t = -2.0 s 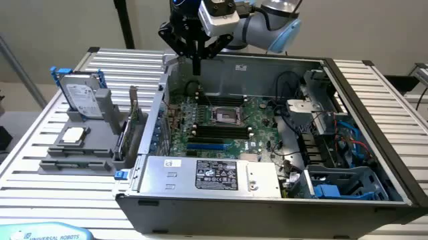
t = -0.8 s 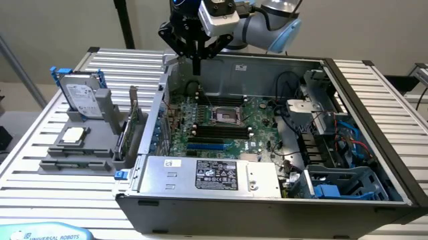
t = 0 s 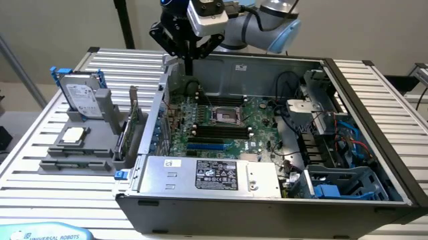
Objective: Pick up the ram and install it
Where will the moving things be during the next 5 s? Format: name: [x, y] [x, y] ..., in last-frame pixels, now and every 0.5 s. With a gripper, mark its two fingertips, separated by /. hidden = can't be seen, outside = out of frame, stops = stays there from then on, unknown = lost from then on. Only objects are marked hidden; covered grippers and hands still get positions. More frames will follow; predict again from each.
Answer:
gripper: [191, 72]/[191, 72] [180, 73]/[179, 73] [168, 74]/[167, 74] [156, 75]/[155, 75] [143, 76]/[143, 76] [130, 77]/[130, 77] [117, 79]/[117, 79] [104, 80]/[104, 80] [90, 81]/[90, 81] [77, 82]/[76, 82] [63, 83]/[62, 83]

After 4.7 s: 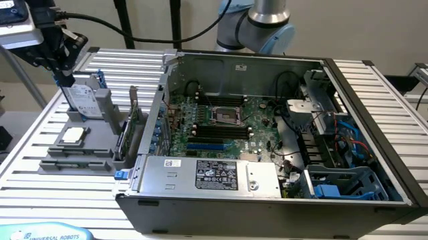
gripper: [71, 83]/[71, 82] [57, 84]/[57, 84] [46, 85]/[46, 85] [41, 86]/[41, 86] [39, 87]/[39, 87] stops

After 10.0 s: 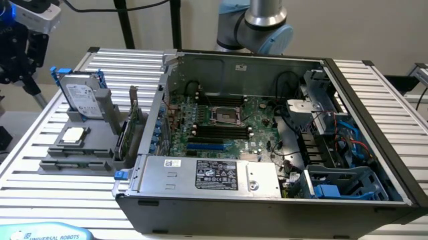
gripper: [34, 90]/[34, 91] [34, 91]/[34, 91] [34, 91]/[33, 92] [34, 92]/[34, 93] [35, 96]/[35, 96] [36, 101]/[36, 101] [38, 106]/[38, 106] [41, 111]/[41, 111] [47, 114]/[45, 117] [54, 115]/[46, 125] [58, 119]/[50, 130]

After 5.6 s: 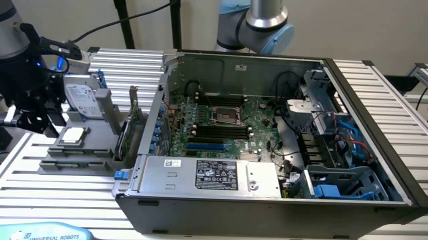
gripper: [60, 125]/[53, 135] [62, 129]/[55, 139] [64, 133]/[57, 144] [65, 137]/[59, 148] [67, 140]/[61, 151] [69, 143]/[63, 153] [70, 145]/[64, 156] [72, 148]/[66, 159] [73, 150]/[68, 161] [75, 153]/[70, 163] [76, 155]/[71, 166]

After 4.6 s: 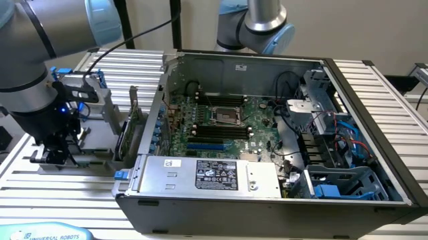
gripper: [75, 153]/[70, 164] [77, 156]/[72, 166] [78, 158]/[73, 168] [79, 159]/[74, 169] [79, 159]/[74, 169] [78, 159]/[74, 169] [77, 161]/[74, 167] stops

